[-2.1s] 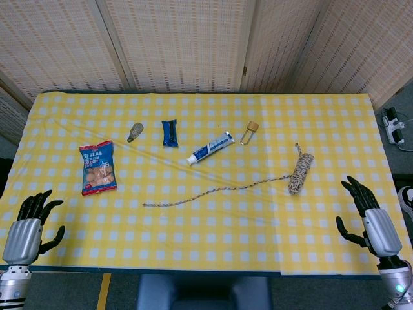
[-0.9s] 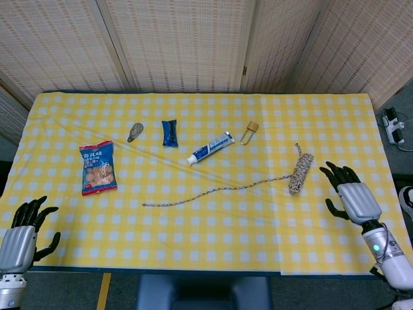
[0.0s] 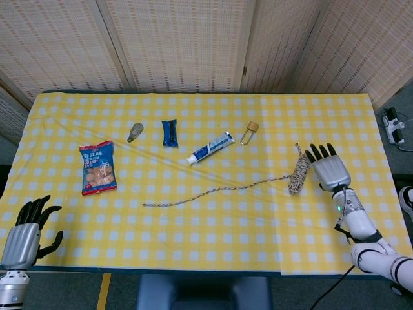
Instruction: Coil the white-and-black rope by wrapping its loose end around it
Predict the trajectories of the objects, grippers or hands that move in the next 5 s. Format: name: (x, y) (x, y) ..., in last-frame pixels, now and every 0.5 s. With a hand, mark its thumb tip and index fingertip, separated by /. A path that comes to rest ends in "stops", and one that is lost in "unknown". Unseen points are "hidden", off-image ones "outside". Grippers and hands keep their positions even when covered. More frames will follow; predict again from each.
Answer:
white-and-black rope: (296, 176) (296, 176) (290, 176) (290, 176) (290, 176) (289, 176) (277, 178) (259, 183) (250, 187) stops
left robot hand: (62, 231)/(61, 207) (62, 231)/(61, 207) (62, 232)/(61, 208) (60, 233)/(59, 209) (61, 233)/(61, 210) (62, 233)/(61, 210) (67, 228)/(68, 206) (90, 217)/(93, 201) (128, 212)/(132, 203) (154, 211)/(158, 203) (161, 206)/(165, 197)
right robot hand: (320, 185)/(305, 150) (306, 181)/(292, 149) (286, 180)/(274, 154) (288, 182)/(280, 155) (307, 189)/(303, 167) (301, 186)/(299, 169) (288, 185)/(287, 173) (269, 188)/(267, 176) (260, 192)/(256, 179) stops

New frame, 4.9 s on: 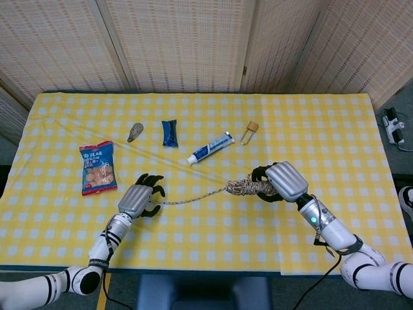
white-and-black rope: (247, 188) (250, 187) (252, 187) (253, 187) (254, 187) (239, 196) (203, 214) (179, 216) (167, 201) (184, 170) (206, 161)
left robot hand: (159, 206)/(164, 196) (166, 205)/(170, 198) (167, 204)/(169, 200) (167, 204)/(168, 201) (167, 202)/(168, 200) (142, 183)/(143, 180) (125, 162)/(126, 160) (146, 169)/(148, 166) (161, 188)/(163, 186) (143, 196)/(145, 193) (116, 189)/(117, 187)
right robot hand: (257, 193)/(254, 180) (260, 192)/(256, 180) (262, 192)/(258, 179) (263, 192)/(259, 179) (263, 192)/(260, 179) (250, 202)/(246, 189) (216, 220)/(210, 207) (186, 224)/(183, 210) (171, 209)/(173, 196) (185, 180)/(192, 165) (208, 170)/(214, 154)

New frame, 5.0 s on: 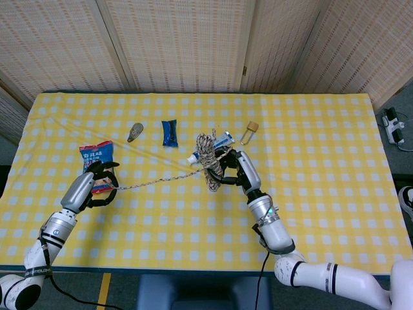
white-and-black rope: (206, 161) (211, 174) (202, 194) (190, 212) (179, 216) (182, 199) (199, 167) (216, 158) (216, 167) (203, 191) (190, 213)
left robot hand: (116, 189)/(117, 187) (110, 181)/(111, 179) (132, 180)/(134, 178) (156, 177)/(158, 174) (178, 185)/(181, 182) (182, 198)/(186, 194) (165, 204)/(168, 202) (137, 194)/(139, 191) (131, 188)/(132, 185) (141, 189)/(143, 186) (155, 184)/(157, 182)
right robot hand: (208, 170)/(214, 154) (214, 183)/(219, 162) (208, 204)/(208, 181) (196, 220)/(194, 203) (182, 224)/(182, 209) (178, 205)/(185, 188) (196, 175)/(207, 160) (214, 167)/(224, 150) (217, 175)/(224, 156) (207, 200)/(208, 178) (194, 221)/(193, 203)

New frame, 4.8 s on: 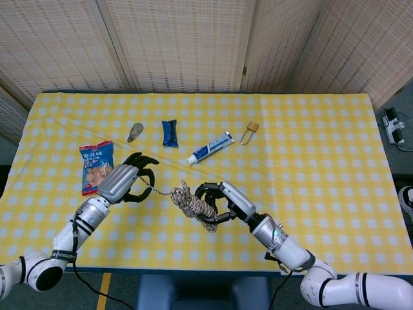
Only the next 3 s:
white-and-black rope: (194, 207) (184, 222) (176, 224) (181, 205) (187, 187) (189, 185) (192, 185)
left robot hand: (150, 188)/(152, 185) (163, 179)/(165, 176) (175, 182)/(177, 180) (176, 192)/(178, 189) (160, 192)/(162, 189) (151, 195)/(153, 193) (148, 199)/(155, 184)
right robot hand: (198, 215)/(197, 196) (188, 231)/(187, 214) (179, 232)/(179, 218) (176, 209)/(181, 192) (185, 193)/(192, 178) (191, 192)/(195, 176) (196, 192)/(198, 175)

